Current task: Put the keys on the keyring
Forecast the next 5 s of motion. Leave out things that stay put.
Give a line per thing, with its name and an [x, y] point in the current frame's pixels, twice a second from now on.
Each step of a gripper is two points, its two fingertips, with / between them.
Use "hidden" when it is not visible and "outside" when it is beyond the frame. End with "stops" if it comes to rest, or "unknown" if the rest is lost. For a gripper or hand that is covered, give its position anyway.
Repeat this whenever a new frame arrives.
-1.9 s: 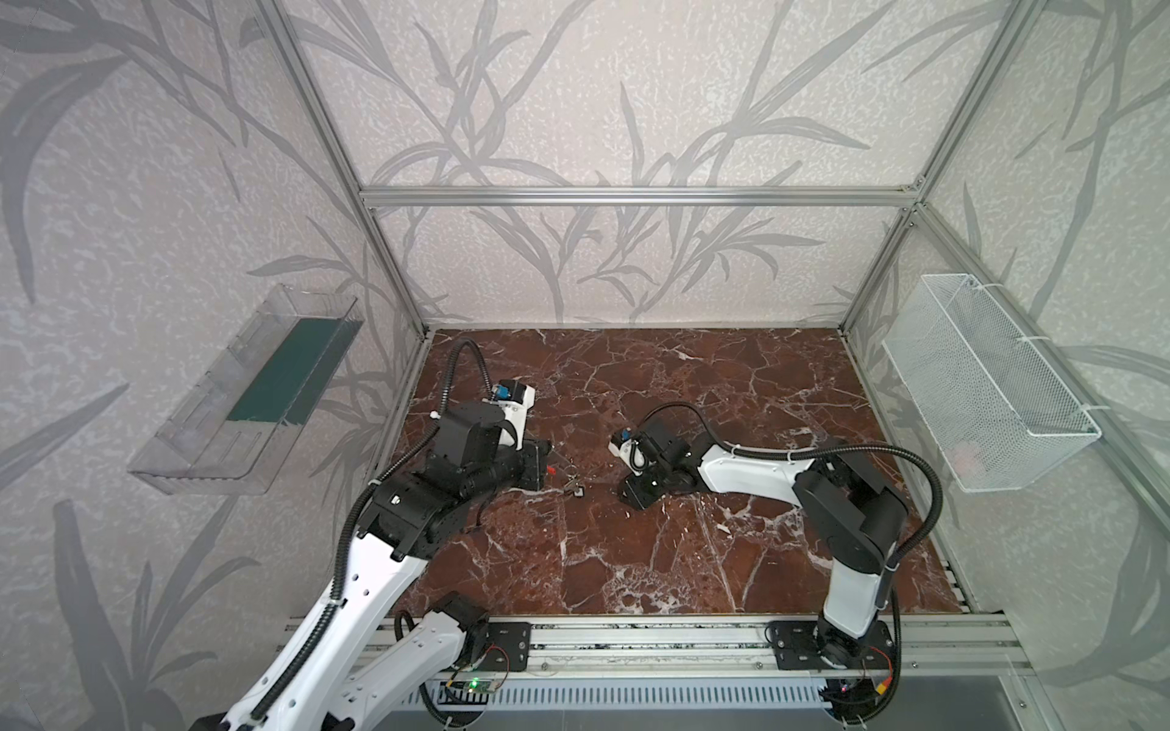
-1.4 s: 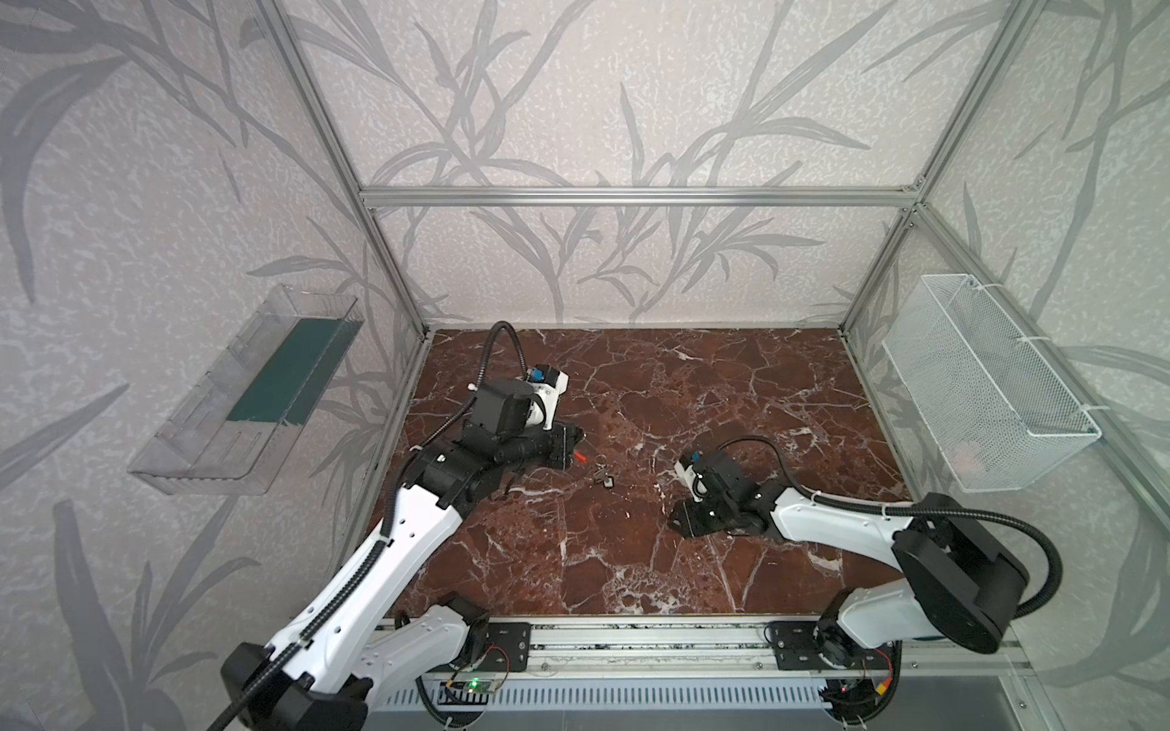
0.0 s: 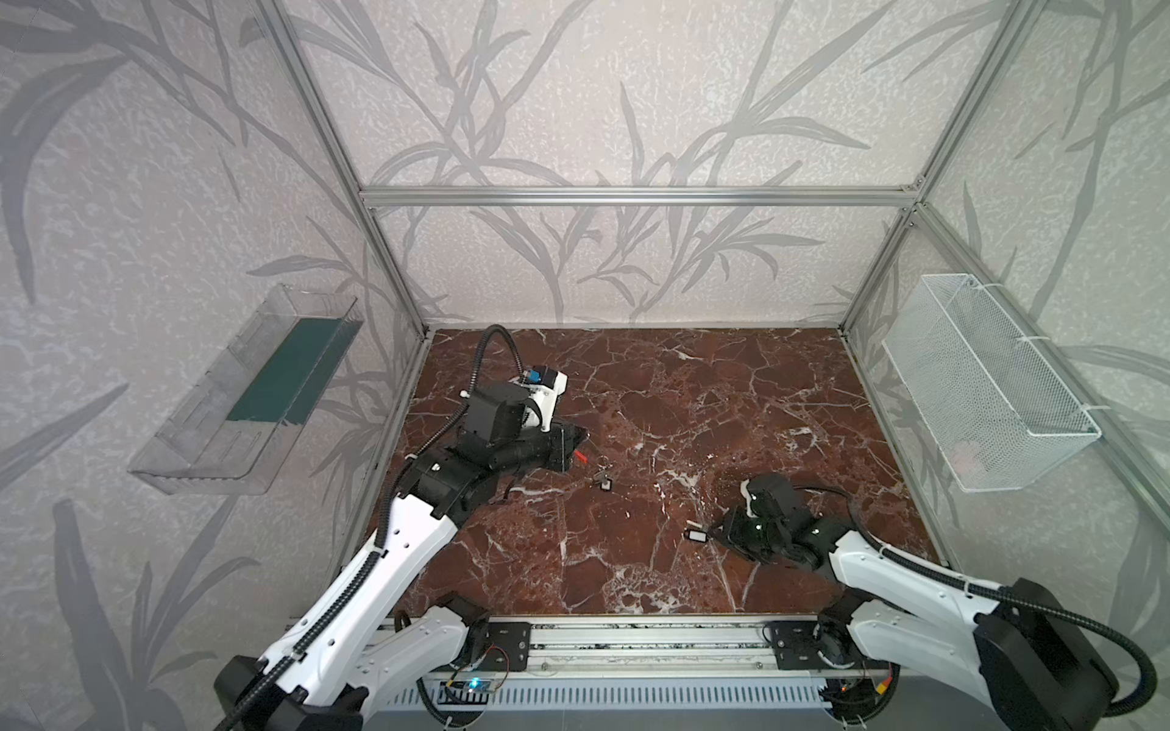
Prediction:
robot's right gripper: [709, 531]/[718, 537] [709, 532]/[711, 534] [706, 489]/[706, 489] [704, 504]/[704, 504] [709, 544]/[709, 544] [705, 549]/[713, 548] [711, 553]/[724, 550] [707, 565]/[720, 558] [703, 564]/[716, 556] [708, 561]/[715, 557] [713, 556]/[713, 556]

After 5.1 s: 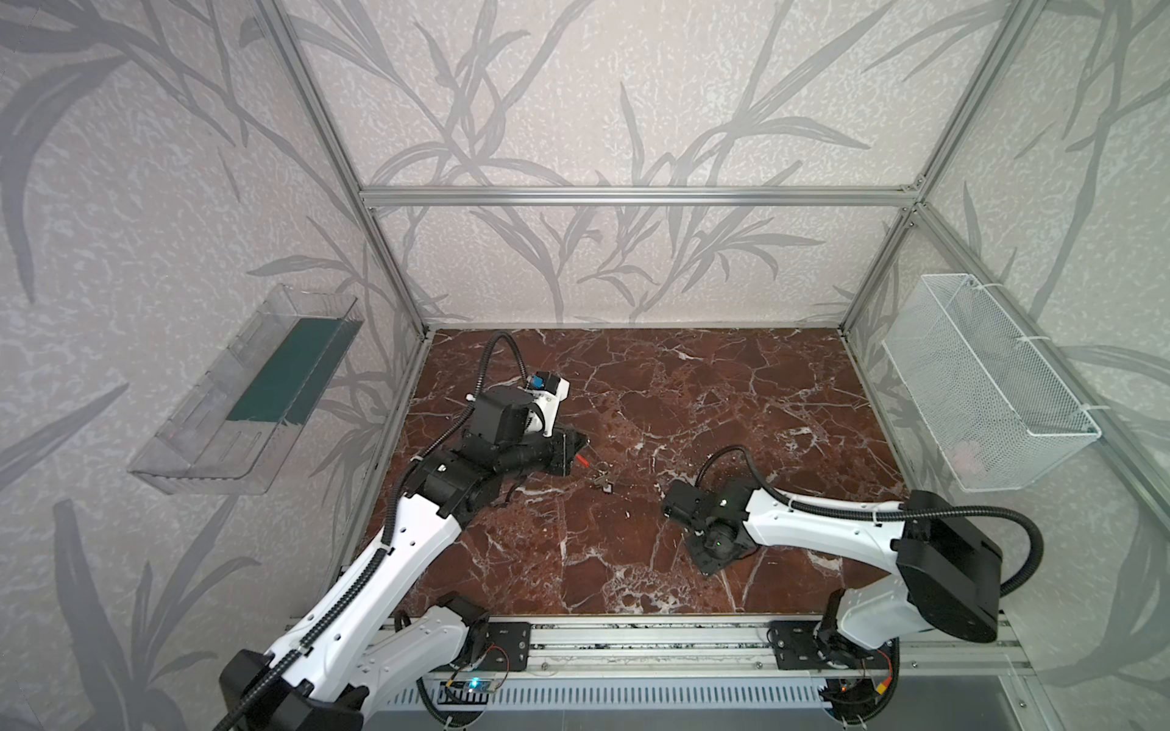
metal keyring with red grip: [587, 462] [593, 464] [609, 454] [621, 454] [628, 457] [629, 457] [628, 457] [629, 459] [625, 453] [636, 424] [637, 422]
first key with black tag: [605, 486] [610, 492] [619, 485] [627, 491] [638, 493] [639, 496] [637, 495] [642, 495] [629, 492] [647, 462] [647, 464]
robot's left gripper: [586, 438]/[586, 438] [592, 442]/[592, 442] [606, 428]/[606, 428] [624, 436]/[624, 437] [629, 434]/[629, 434] [629, 437]/[629, 437] [629, 436]/[629, 436] [627, 434]/[627, 434] [630, 425]/[630, 425] [633, 401]/[633, 401] [639, 399]/[639, 399]
robot's right gripper: [713, 555]/[713, 555] [699, 506]/[699, 506] [668, 455]/[668, 455] [647, 435]/[647, 435] [643, 438]/[643, 438] [639, 436]/[639, 436] [637, 439]/[637, 439] [634, 446]/[634, 446] [635, 449]/[641, 436] [667, 399]/[675, 392] [651, 397]/[654, 393]

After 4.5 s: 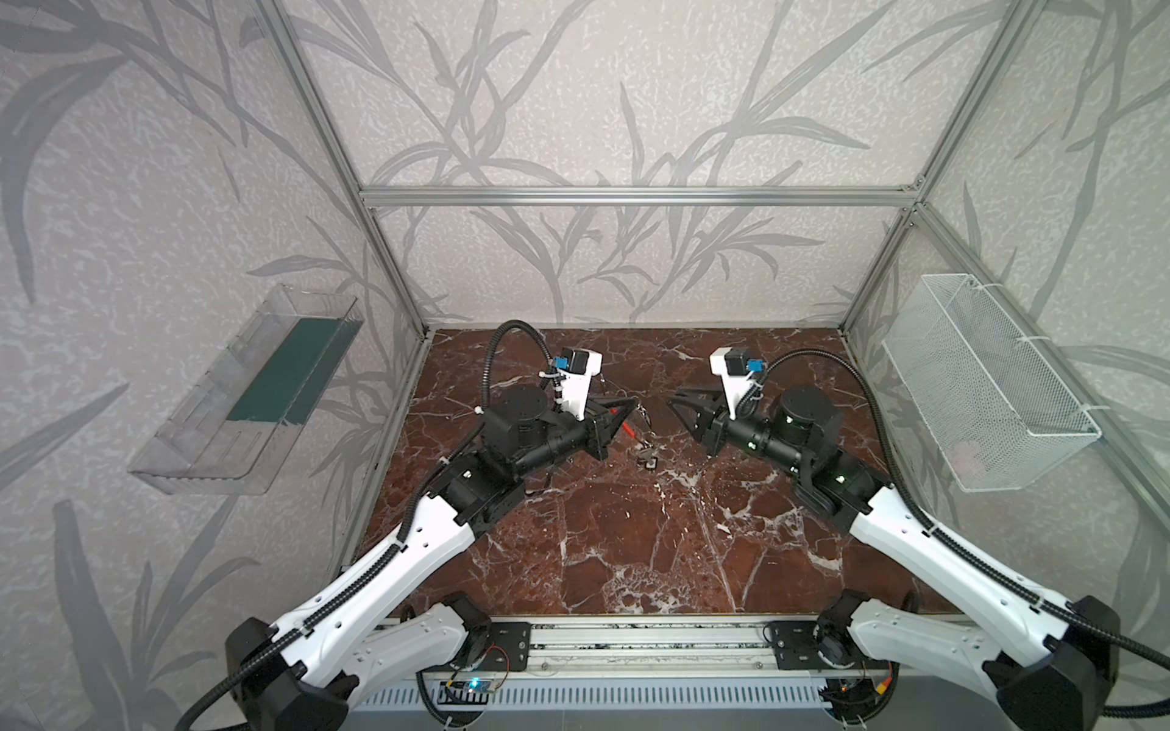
metal keyring with red grip: [636, 424] [637, 422] [637, 420] [638, 418] [636, 412] [636, 408] [642, 410] [642, 424] [642, 436] [647, 443] [648, 448]
first key with black tag: [647, 462] [647, 464] [646, 465] [645, 466] [638, 463] [634, 461] [640, 465] [643, 478] [645, 490] [640, 498] [647, 503]
second key with black tag: hidden hidden hidden hidden hidden hidden [651, 425] [656, 441] [660, 453] stops
robot's left gripper: [633, 401]/[633, 401] [639, 399]/[639, 399] [636, 400]/[636, 400] [635, 400]/[636, 400] [634, 400]/[634, 400] [633, 398]/[633, 398] [621, 400]/[626, 403] [628, 423]/[632, 426] [633, 427]/[635, 429] [639, 433]/[641, 435] [646, 438]/[647, 440]
robot's right gripper: [667, 399]/[675, 392] [651, 397]/[654, 393] [650, 391]/[652, 387] [645, 396]/[646, 393] [638, 402]/[639, 399] [636, 399]/[636, 399] [644, 411]/[644, 411] [652, 429]/[652, 429] [652, 440]/[652, 440] stops

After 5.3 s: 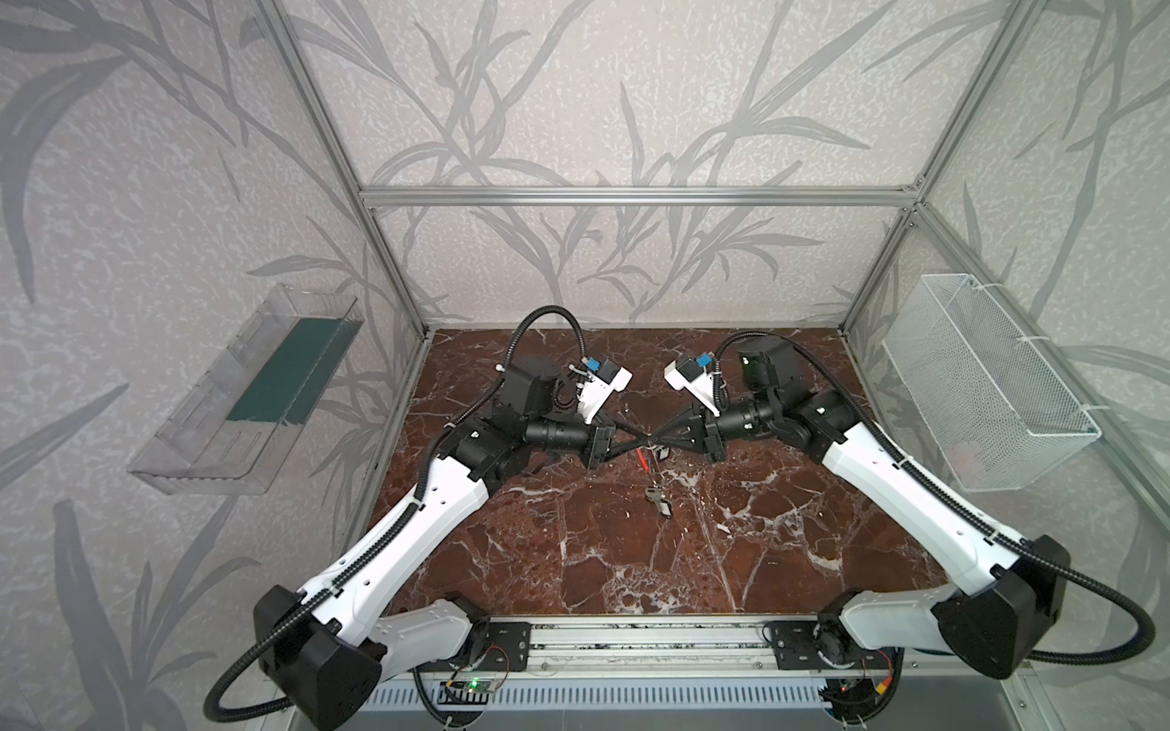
metal keyring with red grip: [647, 450] [649, 444] [650, 443] [650, 444] [650, 439] [649, 429] [653, 415] [651, 412] [651, 407] [650, 406] [641, 418]
first key with black tag: [660, 503] [651, 497] [645, 499] [655, 499] [658, 489] [660, 473] [664, 459] [654, 461] [650, 465] [645, 465] [665, 464]
second key with black tag: [660, 453] [662, 450] [661, 451] [661, 450] [661, 443] [660, 429] [660, 418] [658, 418] [656, 417] [658, 415] [662, 434]
robot's left gripper: [647, 439]/[647, 439] [648, 433]/[649, 435] [651, 433]/[653, 435] [653, 435]/[653, 435] [653, 438]/[653, 438] [651, 412]/[651, 412] [652, 400]/[652, 400] stops
robot's right gripper: [651, 439]/[651, 439] [651, 435]/[651, 435] [651, 435]/[651, 435] [653, 435]/[653, 435] [659, 431]/[659, 424] [671, 422]/[672, 415] [661, 424]/[663, 417] [670, 418]/[672, 409] [670, 417]/[673, 408] [657, 425]/[660, 416] [655, 423]/[655, 423]

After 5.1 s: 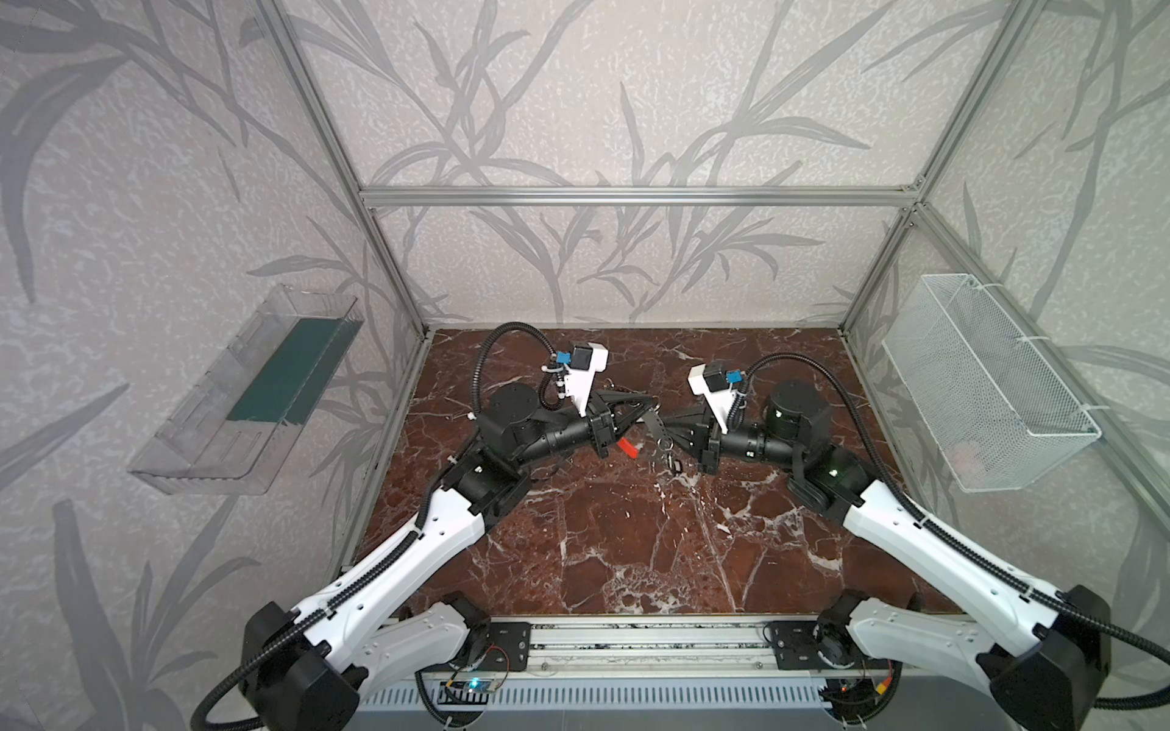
metal keyring with red grip: [638, 422] [630, 419] [639, 413] [647, 408] [649, 410] [655, 412] [655, 431] [650, 458] [649, 458] [647, 442] [644, 414]
first key with black tag: [673, 464] [645, 480] [651, 469] [658, 459] [657, 466] [654, 475] [651, 493] [648, 511] [651, 511] [653, 499] [654, 472]
second key with black tag: [664, 440] [656, 439] [657, 427] [659, 417] [659, 419] [663, 429] [663, 450] [659, 475] [659, 474] [659, 457] [659, 424]
robot's left gripper: [650, 398]/[650, 398] [650, 398]/[650, 398] [648, 390]/[648, 390] [649, 389]/[649, 389] [649, 390]/[649, 390] [648, 396]/[651, 399] [644, 433]/[649, 438] [644, 448]/[648, 453] [649, 454]/[649, 455] [648, 443]/[648, 443] [648, 400]/[648, 400]
robot's right gripper: [653, 426]/[653, 426] [648, 431]/[648, 431] [671, 421]/[675, 413] [656, 395]/[658, 389] [655, 392]/[655, 391] [659, 400]/[659, 400] [655, 438]/[655, 438] [653, 453]/[653, 453] [653, 455]/[653, 455] [653, 448]/[655, 441] [673, 420]/[677, 410]

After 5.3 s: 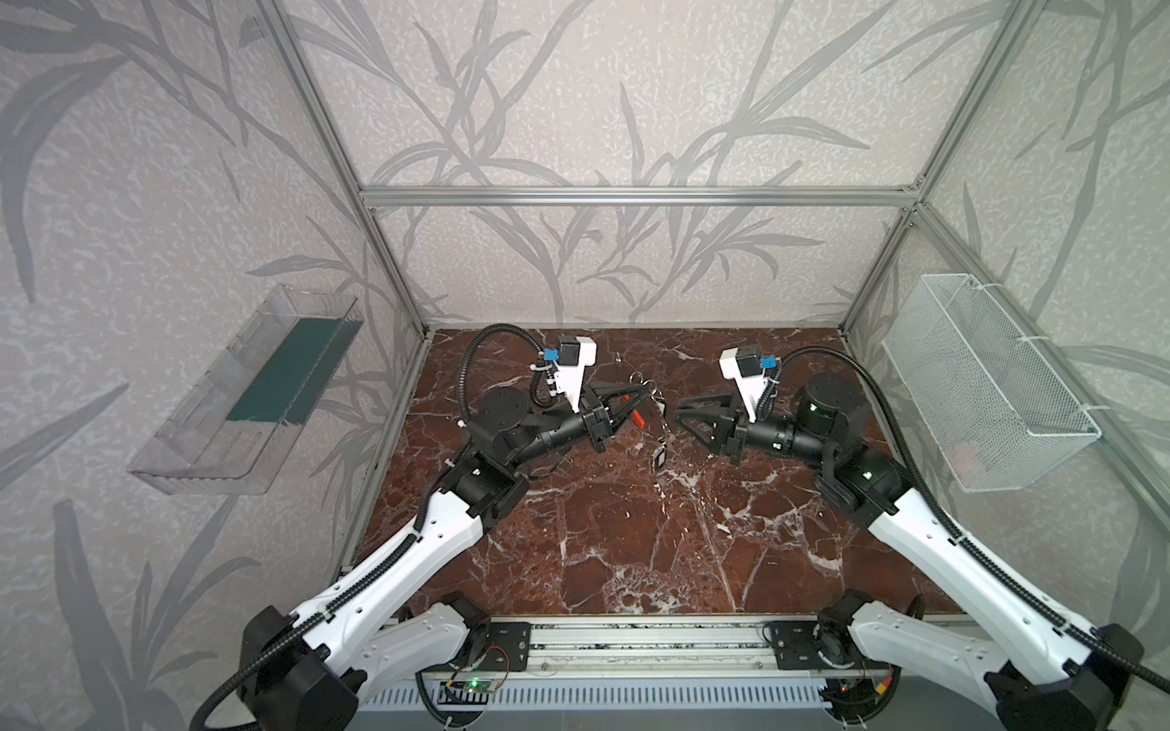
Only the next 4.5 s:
first key with black tag: [658, 457] [648, 449] [636, 448] [625, 447] [632, 450] [649, 455] [647, 453] [646, 453] [647, 455] [654, 460]
robot's right gripper: [673, 415]/[678, 405] [659, 411]/[665, 400] [655, 406]/[657, 404] [652, 415]/[652, 415] [658, 421]/[662, 414] [667, 395]/[671, 388] [661, 379]/[663, 374] [658, 382]/[658, 379] [656, 385]/[656, 385] [672, 397]/[672, 397]

